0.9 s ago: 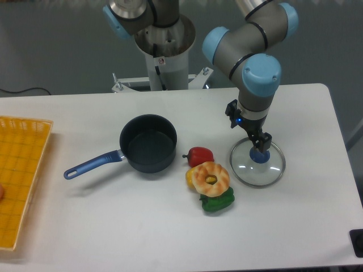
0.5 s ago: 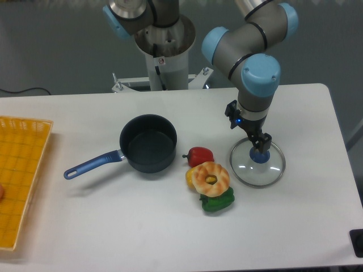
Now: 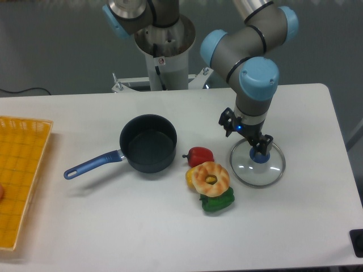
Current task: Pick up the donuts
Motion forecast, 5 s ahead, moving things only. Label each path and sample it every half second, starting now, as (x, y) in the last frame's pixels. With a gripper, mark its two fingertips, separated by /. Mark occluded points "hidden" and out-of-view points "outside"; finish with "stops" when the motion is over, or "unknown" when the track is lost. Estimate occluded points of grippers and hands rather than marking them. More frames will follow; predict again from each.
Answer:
glazed orange donut: (210, 179) (210, 179) (210, 179) (210, 179) (210, 179) (210, 179) (214, 179) (216, 180) (213, 177) (206, 168) (200, 162)
gripper: (255, 153)/(230, 135) (249, 157)/(220, 145) (245, 170)/(214, 163) (248, 177)/(217, 172) (249, 182)/(219, 177) (244, 185)/(216, 180) (239, 186)/(219, 181) (233, 184)/(222, 182) (230, 181)/(222, 180) (222, 171)/(214, 169) (216, 162)/(208, 160)

